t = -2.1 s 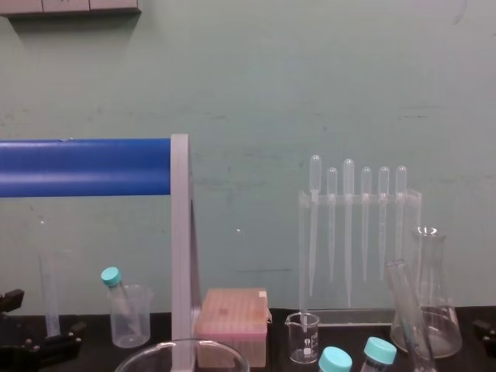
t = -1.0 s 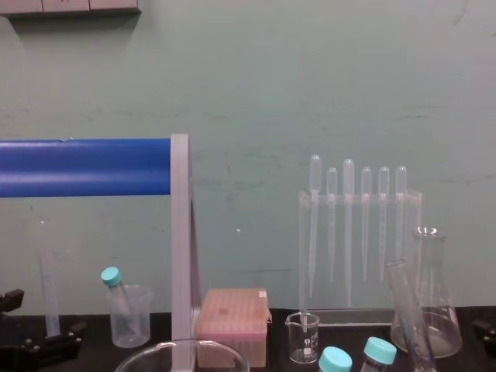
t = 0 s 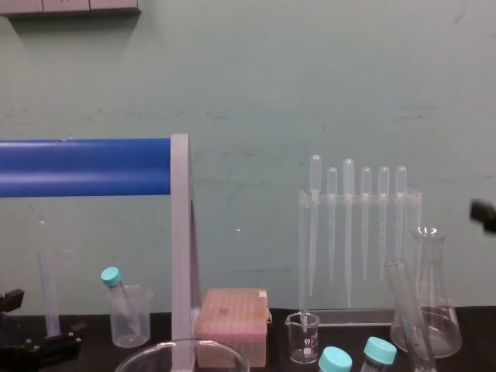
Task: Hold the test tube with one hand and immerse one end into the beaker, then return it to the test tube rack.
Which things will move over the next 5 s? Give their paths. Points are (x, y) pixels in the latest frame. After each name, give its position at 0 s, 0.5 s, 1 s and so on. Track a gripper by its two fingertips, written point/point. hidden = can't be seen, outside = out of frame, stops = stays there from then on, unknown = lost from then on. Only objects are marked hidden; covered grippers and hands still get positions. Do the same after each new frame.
glass test tube: (421, 356) (421, 356) (421, 356) (421, 356) (421, 356) (421, 356) (421, 356) (421, 356) (421, 355) (422, 354) (424, 297)
right gripper: (494, 226)/(474, 210) (417, 143)/(453, 130) (387, 244)/(419, 221) (380, 273)/(412, 249) (372, 303)/(404, 277) (370, 308)/(403, 281) (371, 306)/(403, 280) (372, 302)/(400, 281) (377, 298)/(397, 283) (383, 296)/(396, 285) (395, 230)/(408, 224)

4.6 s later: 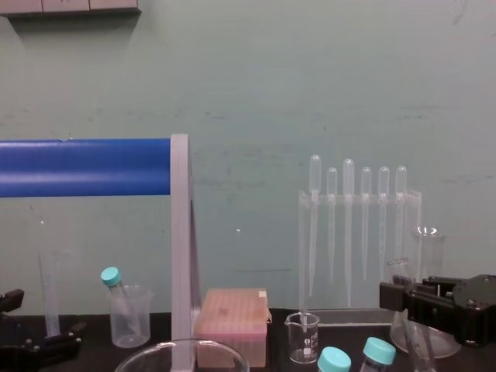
glass test tube: (422, 354) (425, 282) (427, 210) (428, 187) (426, 196) (424, 205) (424, 207) (424, 207) (347, 208) (269, 209) (192, 210)
right gripper: (384, 295)/(396, 286) (398, 213)/(411, 209) (413, 131)/(425, 132) (418, 105)/(430, 106) (416, 115)/(428, 116) (414, 126)/(426, 125) (414, 128)/(425, 127) (414, 128)/(425, 127) (335, 120)/(349, 121) (256, 111)/(273, 115) (177, 103)/(197, 109)

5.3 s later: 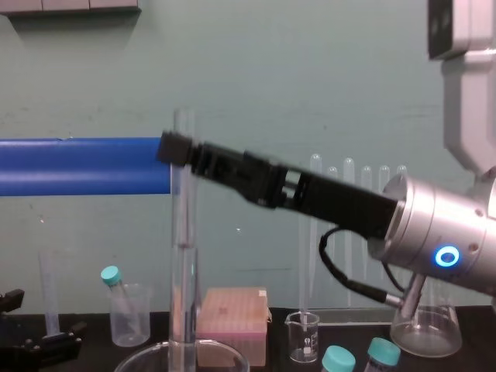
glass test tube: (184, 248) (181, 309) (183, 334) stops
right gripper: (164, 146)/(181, 148) (149, 227)/(161, 221) (147, 261)/(159, 253) stops

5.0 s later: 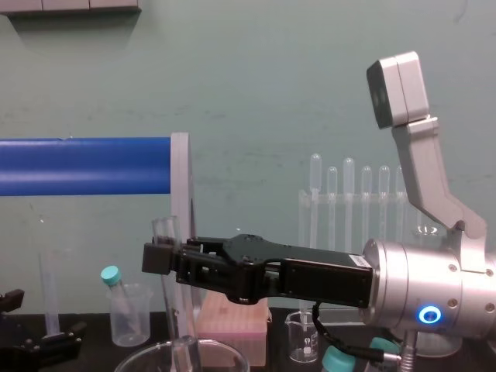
glass test tube: (183, 332) (183, 332) (183, 332) (183, 332) (183, 332) (183, 332) (183, 331) (187, 290) (196, 191) (320, 97) (462, 172)
right gripper: (147, 258)/(159, 250) (147, 258)/(159, 250) (147, 258)/(159, 250) (147, 258)/(159, 250) (147, 258)/(159, 250) (147, 258)/(159, 250) (147, 257)/(159, 249) (159, 209)/(171, 206) (189, 94)/(205, 100) (319, 2)/(333, 9) (451, 75)/(464, 79)

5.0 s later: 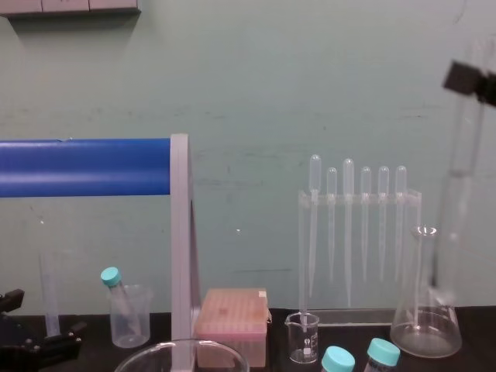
glass test tube: (462, 172) (459, 215) (457, 257) (450, 295) (433, 323) (424, 333) (423, 338) (422, 339) (422, 350) (422, 355) (422, 355)
right gripper: (451, 75)/(464, 79) (445, 123)/(458, 125) (439, 171)/(451, 171) (429, 212)/(441, 212) (405, 244)/(415, 240) (391, 260)/(399, 254) (388, 268)/(397, 261) (387, 270)/(396, 263) (381, 272)/(395, 259) (405, 277)/(413, 259) (450, 283)/(442, 262)

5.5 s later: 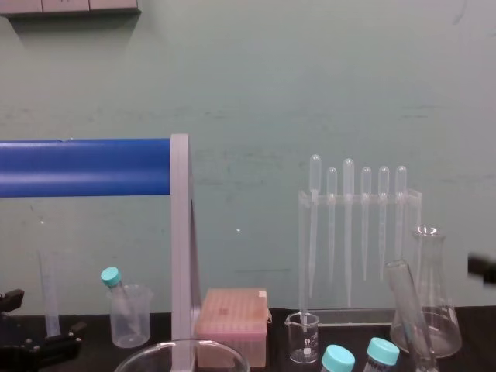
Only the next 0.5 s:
right gripper: (494, 289)/(471, 264) (492, 316)/(465, 288)

